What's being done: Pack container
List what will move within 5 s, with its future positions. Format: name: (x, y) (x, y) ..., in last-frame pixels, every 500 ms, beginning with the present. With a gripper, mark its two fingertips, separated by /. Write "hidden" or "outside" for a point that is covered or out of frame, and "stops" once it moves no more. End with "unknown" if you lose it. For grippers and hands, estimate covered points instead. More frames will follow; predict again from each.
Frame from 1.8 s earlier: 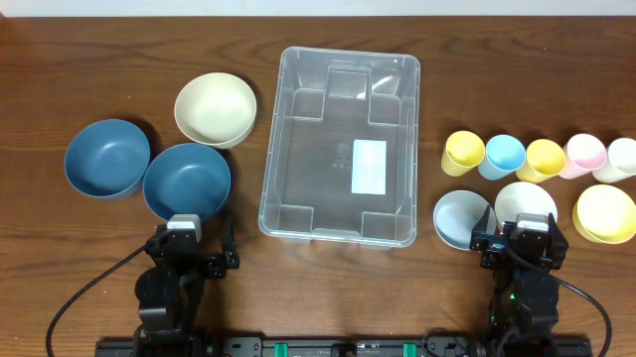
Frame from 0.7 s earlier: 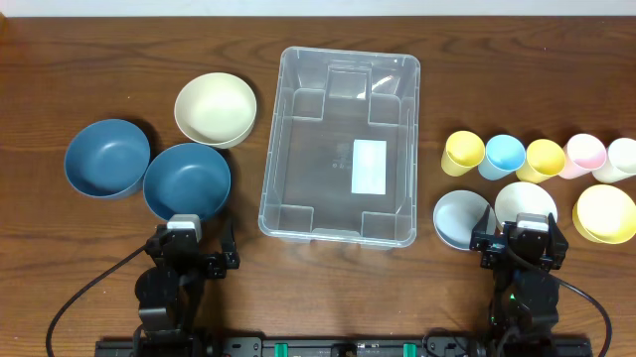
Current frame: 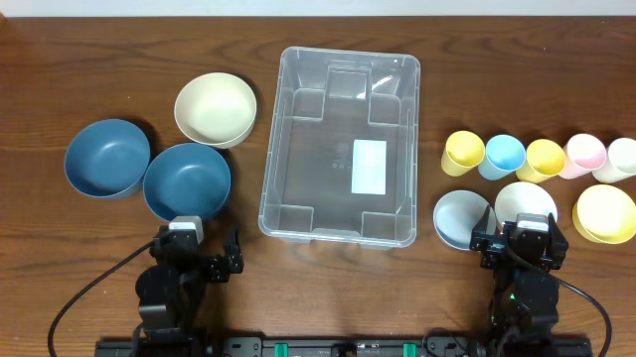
large dark blue bowl: (187, 182) (187, 182) (187, 184) (188, 185) (187, 186) (179, 195) (177, 195) (234, 96) (318, 87) (337, 111) (345, 122)
left gripper: (167, 228)/(236, 229) (137, 186)/(206, 184) (154, 154)/(215, 156) (175, 144)/(228, 148) (194, 161)/(234, 165) (204, 171)/(220, 175) (208, 170)/(218, 173) (267, 116)/(276, 122) (346, 113)/(353, 119) (359, 134)/(367, 140) (358, 134)/(377, 148)

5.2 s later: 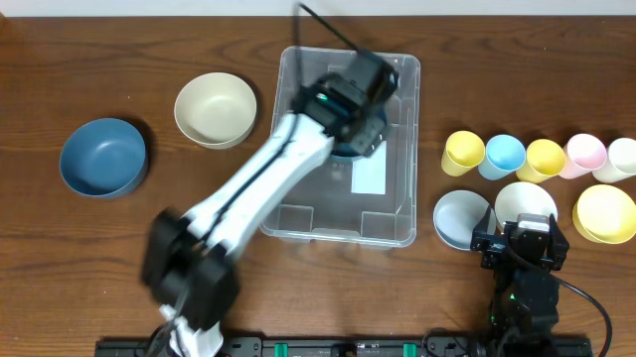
large dark blue bowl: (103, 158) (103, 158) (103, 158) (103, 158) (103, 165) (122, 149) (228, 101) (344, 98) (347, 114) (348, 120) (348, 120)
left gripper: (354, 129)/(380, 147) (159, 89)/(191, 84) (147, 108)/(176, 106) (135, 127)/(160, 128) (129, 142)/(147, 144) (157, 131)/(167, 133) (264, 115)/(273, 119) (351, 119)/(362, 127) (315, 99)/(333, 113) (213, 98)/(236, 98) (158, 114)/(182, 105)

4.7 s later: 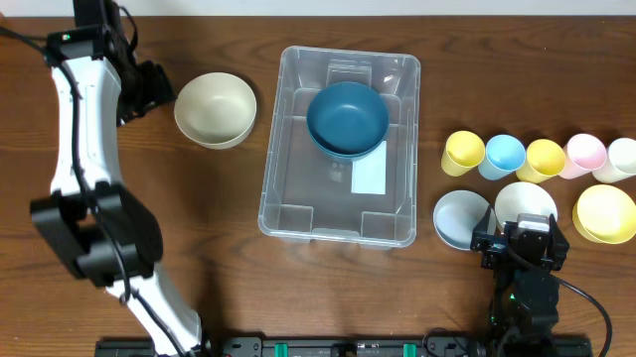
large cream bowl: (216, 110) (216, 110) (210, 82) (227, 66) (308, 98) (350, 115) stops
left gripper: (145, 103)/(169, 91) (170, 124)/(193, 117) (165, 103)/(182, 98) (181, 87)/(192, 84) (265, 103)/(275, 102) (302, 106)/(318, 106) (242, 102)/(268, 100) (178, 103)/(208, 99) (173, 103)/(202, 98) stops
right gripper: (490, 206)/(553, 213) (490, 206)/(553, 213) (490, 206)/(553, 213) (490, 206)/(553, 213) (490, 206)/(553, 213) (490, 206)/(553, 213) (490, 206)/(553, 213) (490, 206)/(553, 213) (468, 208)/(527, 210) (476, 212)/(533, 215) (522, 206)/(567, 223)

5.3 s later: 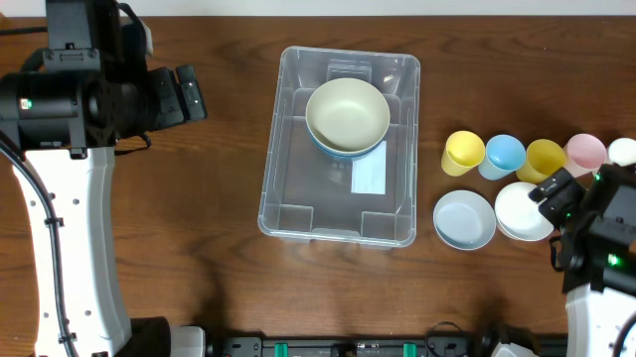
small yellow bowl: hidden (605, 214) (605, 214) (603, 214) (604, 205) (502, 128) (410, 144) (319, 166) (314, 172) stops
right gripper: (535, 194)/(558, 218) (583, 211)/(598, 246) (595, 212)/(604, 250) (594, 229)/(599, 242) (605, 226)/(608, 236) (520, 150)/(524, 159) (429, 156)/(436, 162) (339, 168)/(349, 170) (336, 167)/(349, 173) (411, 165)/(427, 180) (543, 188)/(562, 209)

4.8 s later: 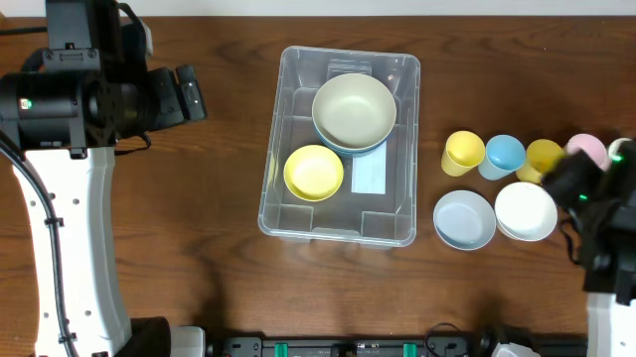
small white bowl: (526, 211) (526, 211) (526, 211) (520, 217) (479, 162) (427, 148) (369, 161) (311, 174) stops
right gripper: (547, 180)/(564, 198) (536, 202)/(556, 230) (520, 217)/(542, 243) (523, 230)/(531, 240) (494, 179)/(501, 188) (468, 157)/(474, 167) (443, 154)/(450, 168) (417, 151)/(425, 169) (435, 179)/(446, 195) (453, 207)/(466, 222) (467, 231)/(482, 244)

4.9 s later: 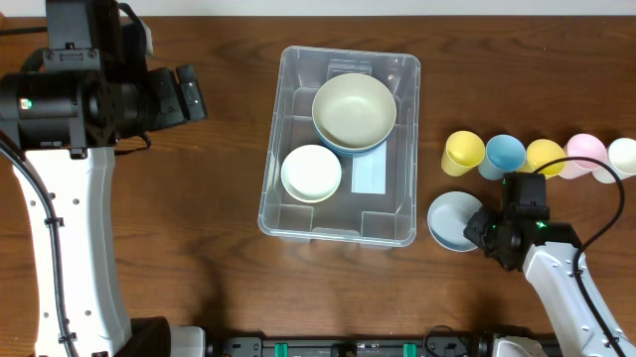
small grey-blue bowl: (458, 221) (459, 221) (460, 200) (442, 162) (330, 156) (311, 173) stops
right gripper: (467, 230)/(483, 244) (468, 233)/(478, 242) (473, 218)/(480, 225) (465, 184)/(471, 191) (352, 159)/(360, 163) (335, 154)/(346, 165) (523, 141)/(537, 159) (621, 156)/(634, 182) (614, 159)/(631, 183) (614, 163)/(626, 177) (614, 175)/(621, 184)

